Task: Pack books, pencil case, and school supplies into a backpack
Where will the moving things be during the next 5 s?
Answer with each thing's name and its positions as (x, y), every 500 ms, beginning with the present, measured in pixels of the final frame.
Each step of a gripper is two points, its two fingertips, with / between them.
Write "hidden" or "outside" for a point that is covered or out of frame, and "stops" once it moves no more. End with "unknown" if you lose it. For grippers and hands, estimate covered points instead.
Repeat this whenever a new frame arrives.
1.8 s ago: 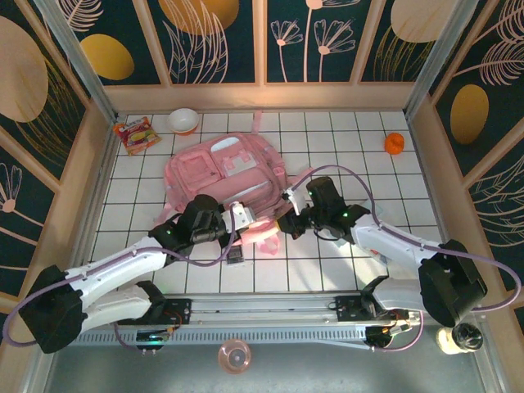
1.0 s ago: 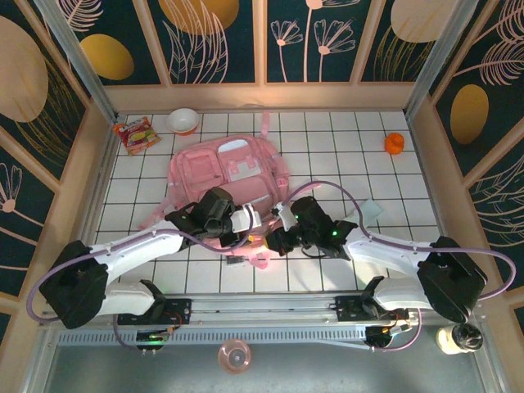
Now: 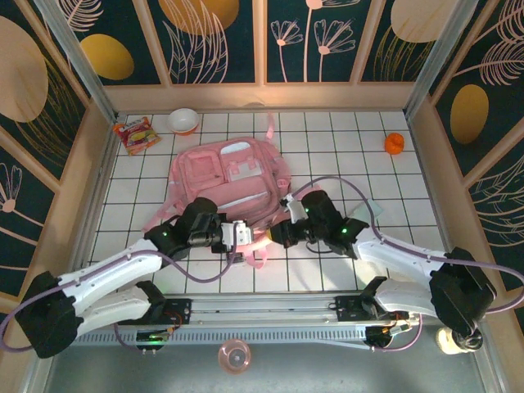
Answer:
pink backpack: (232, 193) (232, 195) (232, 197) (235, 193) (241, 185) (246, 178) (247, 176) (247, 176) (244, 177) (248, 176) (250, 179)
robot's left gripper: (244, 228)/(244, 229) (228, 211)/(238, 233) (175, 194)/(198, 189) (192, 193)/(211, 187) (199, 172)/(218, 163) (190, 213)/(197, 196) (206, 220)/(210, 206) (210, 213)/(210, 213) (203, 210)/(203, 210) (205, 207)/(205, 207) (195, 207)/(201, 193)
robot's right gripper: (269, 232)/(269, 232) (275, 231)/(275, 231) (273, 236)/(273, 236) (261, 245)/(261, 245) (246, 235)/(246, 235) (233, 225)/(233, 225) (230, 227)/(230, 227) (229, 229)/(229, 229) (261, 225)/(261, 225) (299, 205)/(299, 205) (303, 200)/(313, 199)

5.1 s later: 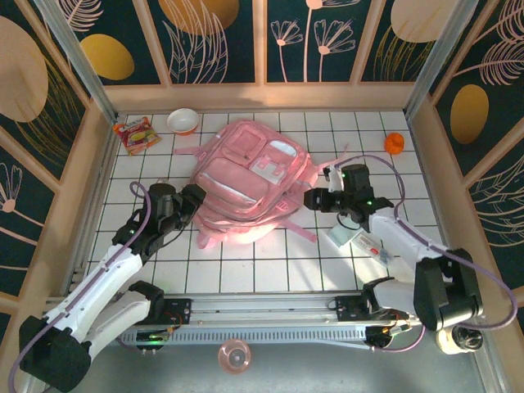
robot's left gripper: (192, 203)/(200, 190) (196, 172)/(211, 164) (203, 204)/(216, 195) (202, 195)/(220, 190) (227, 177)/(236, 196) (238, 198)/(235, 219) (240, 201)/(237, 218) (236, 195)/(236, 195) (234, 191)/(234, 191) stops
robot's right gripper: (304, 198)/(315, 197) (287, 200)/(296, 201) (284, 195)/(294, 197) (287, 187)/(296, 187) (310, 177)/(322, 174) (310, 180)/(322, 178) (310, 182)/(321, 180) (308, 183)/(318, 181) (294, 182)/(301, 179) (284, 184)/(289, 181) (286, 191)/(287, 190)

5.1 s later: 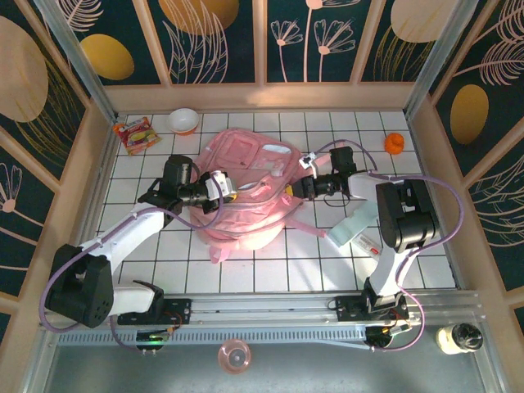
pink backpack: (246, 188) (246, 186) (245, 184) (244, 183) (245, 182) (248, 180) (245, 182) (229, 180) (237, 175) (245, 169) (251, 165)
robot's left gripper: (236, 189)/(236, 190) (235, 188)/(235, 188) (231, 190)/(231, 190) (231, 190)/(231, 190) (234, 184)/(234, 185) (239, 179)/(239, 179) (243, 181)/(243, 181) (245, 171)/(245, 171) (249, 162)/(249, 162) (255, 135)/(255, 135) (255, 124)/(255, 124)
robot's right gripper: (286, 191)/(287, 190) (289, 182)/(289, 182) (287, 179)/(287, 179) (289, 179)/(289, 179) (282, 188)/(282, 188) (261, 201)/(261, 201) (266, 194)/(266, 194) (262, 189)/(262, 189) (252, 203)/(252, 203) (245, 201)/(245, 201) (231, 196)/(236, 197)

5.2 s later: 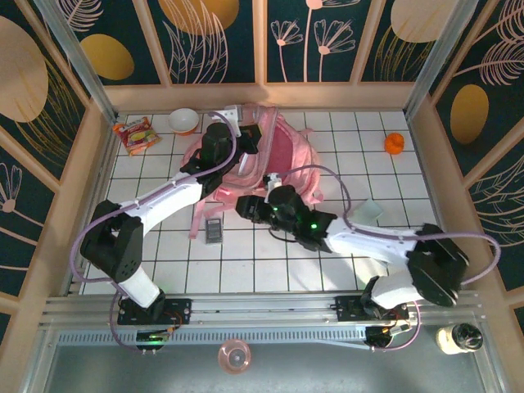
pink backpack: (252, 164) (252, 169) (254, 170) (252, 171) (250, 172) (250, 173) (250, 173) (253, 174) (256, 177) stops
robot's left gripper: (255, 123)/(255, 123) (257, 130)/(257, 130) (259, 134)/(259, 134) (236, 145)/(248, 150) (229, 205)/(239, 210) (239, 195)/(248, 201) (245, 194)/(245, 194) (222, 189)/(222, 189) (201, 172)/(210, 171) (191, 188)/(201, 182) (199, 190)/(206, 183)
robot's right gripper: (238, 201)/(247, 201) (272, 167)/(284, 168) (257, 173)/(263, 173) (263, 169)/(263, 169) (260, 163)/(260, 163) (258, 162)/(258, 162) (258, 161)/(258, 161) (261, 157)/(261, 157) (264, 152)/(264, 152) (264, 156)/(264, 156) (262, 173)/(262, 173)

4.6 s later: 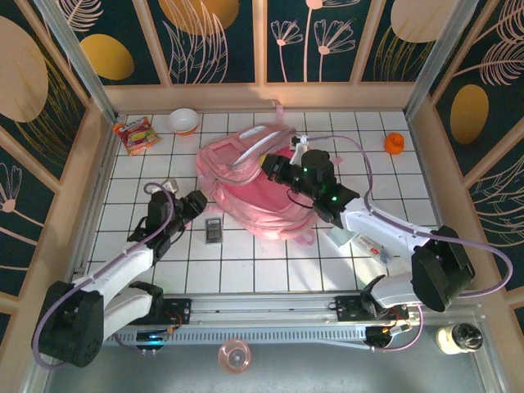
pink backpack: (260, 180) (256, 178) (252, 176) stops
robot's left gripper: (193, 200)/(201, 193) (201, 182)/(209, 175) (188, 167)/(198, 160) (174, 168)/(186, 162) (195, 177)/(204, 173) (200, 189)/(208, 185) (201, 193)/(209, 190) (194, 163)/(204, 161) (218, 178)/(229, 177) (220, 183)/(231, 183) (221, 183)/(231, 182)
robot's right gripper: (263, 158)/(263, 158) (261, 173)/(261, 173) (241, 175)/(241, 175) (227, 178)/(236, 181) (241, 184)/(253, 186) (265, 167)/(277, 169) (261, 194)/(272, 196) (278, 168)/(290, 170) (337, 193)/(350, 200) (331, 212)/(344, 218) (350, 211)/(364, 218)

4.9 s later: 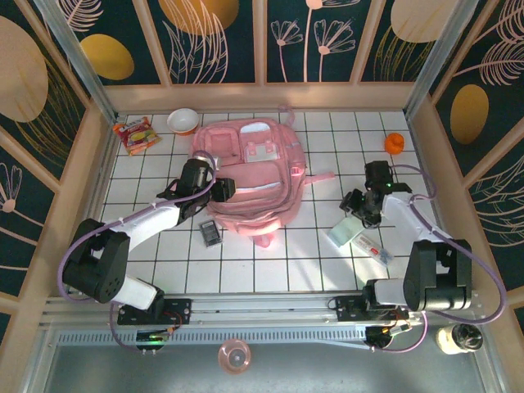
pink backpack: (250, 175) (250, 175) (250, 175) (250, 175) (250, 175) (250, 175) (250, 175) (250, 175) (248, 173) (255, 181) (256, 183)
light blue pencil case: (355, 223) (349, 219) (346, 217) (346, 217) (345, 217) (343, 209) (337, 182) (336, 184) (336, 184) (313, 189) (280, 192)
robot's left gripper: (220, 183)/(231, 183) (221, 182)/(231, 181) (220, 176)/(231, 176) (218, 179)/(229, 179) (218, 178)/(229, 178) (215, 171)/(228, 176) (242, 173)/(250, 191) (246, 179)/(253, 201) (252, 184)/(252, 184) (252, 158)/(252, 159) (254, 157)/(255, 157)
robot's right gripper: (345, 208)/(359, 216) (342, 211)/(356, 218) (361, 201)/(381, 215) (345, 204)/(366, 217) (335, 208)/(354, 218) (336, 206)/(351, 215) (332, 174)/(344, 180) (330, 178)/(342, 183) (331, 177)/(343, 182) (316, 180)/(325, 187) (281, 181)/(289, 193)

